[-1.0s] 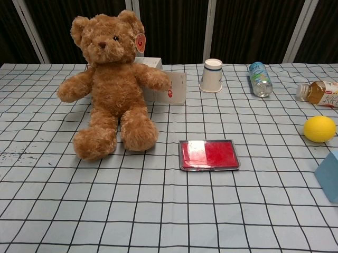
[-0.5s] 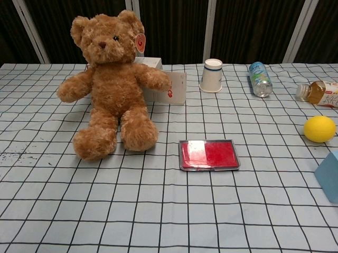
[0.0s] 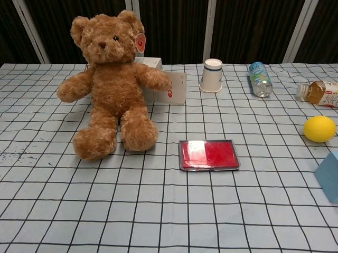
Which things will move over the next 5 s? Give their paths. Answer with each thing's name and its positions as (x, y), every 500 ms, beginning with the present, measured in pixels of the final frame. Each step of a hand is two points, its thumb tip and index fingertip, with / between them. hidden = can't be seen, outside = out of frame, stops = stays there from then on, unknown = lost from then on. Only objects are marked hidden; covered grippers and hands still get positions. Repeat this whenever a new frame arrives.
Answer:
five-fingered robot hand: outside (34, 92)/(43, 52) (61, 107)/(71, 74) (70, 107)/(76, 78) (74, 100)/(81, 73) (70, 99)/(76, 77) (70, 90)/(73, 69) (74, 86)/(74, 66) (66, 97)/(71, 76) (81, 90)/(84, 68) (67, 98)/(72, 76)

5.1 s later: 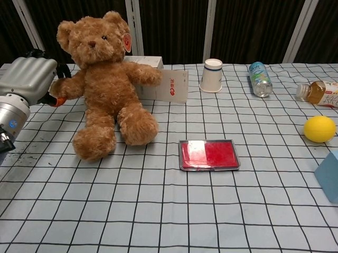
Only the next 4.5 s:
brown teddy bear: (108, 86) (116, 84) (107, 85) (110, 86) (116, 85) stops
five-fingered robot hand: (64, 100)/(70, 78) (77, 94)/(82, 72) (63, 98)/(68, 76) (70, 98)/(74, 75) (80, 99)/(82, 71) (70, 95)/(72, 56) (50, 97)/(53, 63) (13, 95)/(0, 58) outside outside

